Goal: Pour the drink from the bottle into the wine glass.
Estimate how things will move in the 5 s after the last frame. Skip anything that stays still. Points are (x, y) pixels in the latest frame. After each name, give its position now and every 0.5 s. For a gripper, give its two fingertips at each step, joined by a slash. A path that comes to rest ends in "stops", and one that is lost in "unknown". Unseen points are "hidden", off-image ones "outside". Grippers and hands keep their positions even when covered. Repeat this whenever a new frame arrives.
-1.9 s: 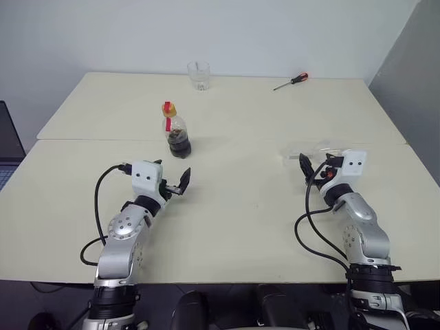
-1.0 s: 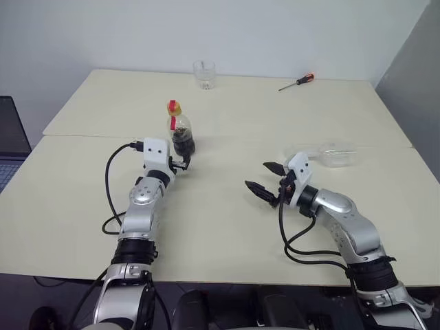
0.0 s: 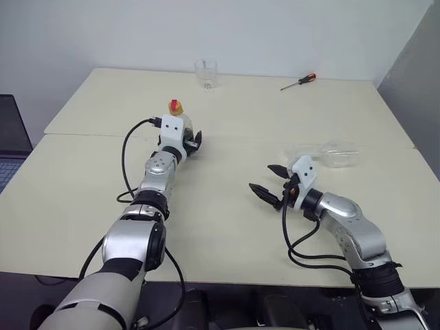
plastic bottle with dark drink: (182, 131) (187, 131) (197, 138) (232, 159) (248, 167) (250, 165) (250, 164) (252, 168) (254, 172) stops
yellow bottle cap with red tape: (175, 107) (183, 109) (195, 115) (234, 136) (252, 142) (255, 140) (255, 139) (257, 144) (259, 149) stops
left gripper: (173, 129)/(201, 131) (178, 126)/(199, 126) (191, 130)/(212, 133) (228, 149)/(247, 157) (244, 155)/(263, 165) (247, 154)/(266, 164) (247, 153)/(267, 162) (249, 157)/(268, 167) (250, 162)/(269, 172) stops
right gripper: (249, 184)/(267, 166) (252, 185)/(271, 168) (258, 163)/(280, 149) (256, 147)/(280, 134) (255, 144)/(281, 133) (252, 146)/(277, 138) (247, 144)/(272, 138) (248, 140)/(273, 132) (249, 136)/(274, 125) (252, 143)/(274, 132) (251, 150)/(269, 140)

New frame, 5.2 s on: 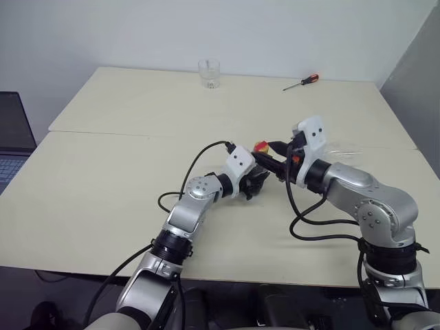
right gripper: (251, 153)/(267, 143) (255, 154)/(271, 144) (258, 155)/(276, 142) (261, 153)/(275, 142) (259, 151)/(268, 144) (263, 149)/(268, 145) (275, 145)/(280, 140) (262, 148)/(282, 131) (251, 149)/(274, 133) (251, 143)/(272, 132) (252, 143)/(261, 138)

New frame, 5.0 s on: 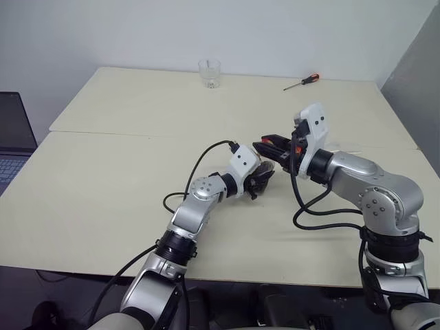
plastic bottle with dark drink: (262, 170) (264, 170) (264, 174) (264, 179) (265, 183) (269, 185) (280, 183) (265, 181) (266, 178) stops
yellow bottle cap with red tape: (267, 145) (269, 144) (269, 149) (270, 154) (271, 158) (276, 159) (286, 159) (269, 158) (272, 154) stops
left gripper: (257, 159)/(275, 171) (260, 158)/(277, 171) (263, 163)/(278, 177) (267, 168)/(279, 184) (271, 173)/(281, 190) (276, 175)/(286, 192) (289, 175)/(298, 193) (271, 172)/(280, 188) (272, 167)/(281, 183) stops
right gripper: (252, 143)/(261, 138) (256, 146)/(260, 138) (257, 154)/(258, 142) (259, 160)/(258, 147) (262, 165)/(258, 151) (270, 166)/(265, 148) (301, 162)/(294, 127) (290, 138)/(308, 110) (258, 126)/(288, 119) (252, 135)/(282, 132) (254, 136)/(283, 135)

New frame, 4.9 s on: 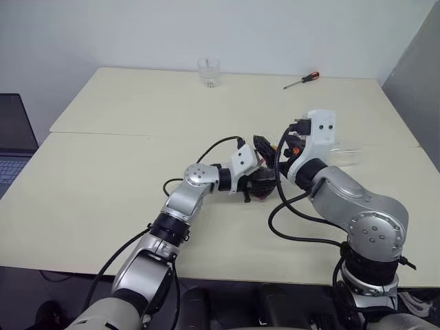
plastic bottle with dark drink: (266, 176) (266, 176) (265, 176) (258, 174) (259, 173) (260, 171) (261, 170) (261, 169) (261, 168) (257, 168) (256, 167)
yellow bottle cap with red tape: (273, 153) (274, 154) (275, 154) (267, 153) (267, 152) (267, 151) (269, 147) (268, 146) (269, 146) (269, 145) (274, 142)
left gripper: (272, 166)/(281, 181) (271, 166)/(280, 181) (270, 166)/(279, 181) (263, 164)/(273, 179) (264, 163)/(273, 178) (265, 162)/(274, 177) (265, 161)/(274, 176) (265, 161)/(274, 176) (263, 159)/(274, 174) (261, 159)/(272, 173) (258, 159)/(270, 173)
right gripper: (254, 135)/(283, 134) (254, 139)/(283, 139) (262, 145)/(290, 144) (296, 148)/(324, 148) (281, 143)/(308, 138) (260, 126)/(289, 125) (249, 129)/(278, 127) (245, 129)/(274, 129) (254, 140)/(281, 137) (258, 143)/(274, 140) (265, 140)/(276, 139)

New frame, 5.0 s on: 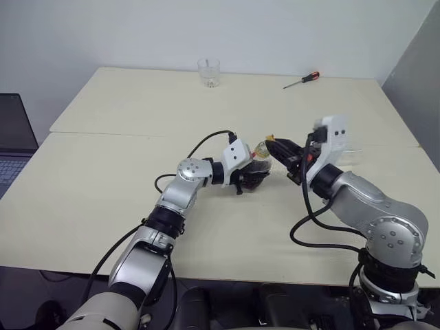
plastic bottle with dark drink: (256, 167) (255, 167) (231, 155) (201, 140) (163, 132) (146, 133) (148, 136) (148, 137) (151, 136) (147, 138) (146, 138)
left gripper: (258, 159)/(270, 173) (256, 159)/(268, 174) (228, 150)/(244, 159) (192, 137)/(213, 141) (154, 131)/(175, 130) (135, 134)/(158, 131) (134, 140)/(163, 138) (132, 160)/(163, 160) (186, 171)/(208, 184) (208, 163)/(228, 180) (213, 158)/(233, 176)
right gripper: (265, 140)/(276, 139) (360, 172)/(371, 172) (307, 179)/(321, 173) (243, 178)/(262, 163) (218, 176)/(237, 160) (210, 174)/(228, 157) (209, 173)/(227, 156) (229, 162)/(247, 148) (269, 153)/(279, 155) (291, 144)/(299, 153) (302, 136)/(311, 150)

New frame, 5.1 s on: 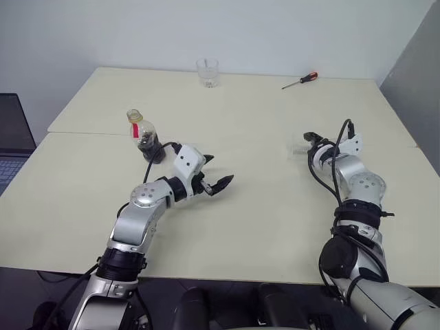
plastic bottle with dark drink: (146, 138) (145, 138) (141, 139) (143, 138) (145, 138) (148, 137) (150, 136) (149, 136) (151, 135) (155, 135) (159, 135)
clear wine glass: (326, 153) (319, 129) (278, 101) (248, 120) (244, 130) (242, 138) stops
left gripper: (214, 157)/(234, 175) (209, 155)/(229, 174) (204, 160)/(225, 178) (199, 163)/(220, 179) (193, 161)/(215, 176) (181, 161)/(204, 174) (149, 162)/(177, 170) (134, 152)/(164, 160) (138, 148)/(166, 154) (144, 141)/(169, 145) (150, 134)/(171, 136)
right gripper: (305, 134)/(313, 149) (302, 133)/(308, 137) (267, 122)/(273, 123) (243, 140)/(249, 138) (239, 149)/(246, 146) (240, 161)/(250, 154) (250, 155)/(268, 132) (244, 135)/(259, 103) (233, 150)/(246, 118) (234, 150)/(247, 118) (235, 149)/(249, 118)

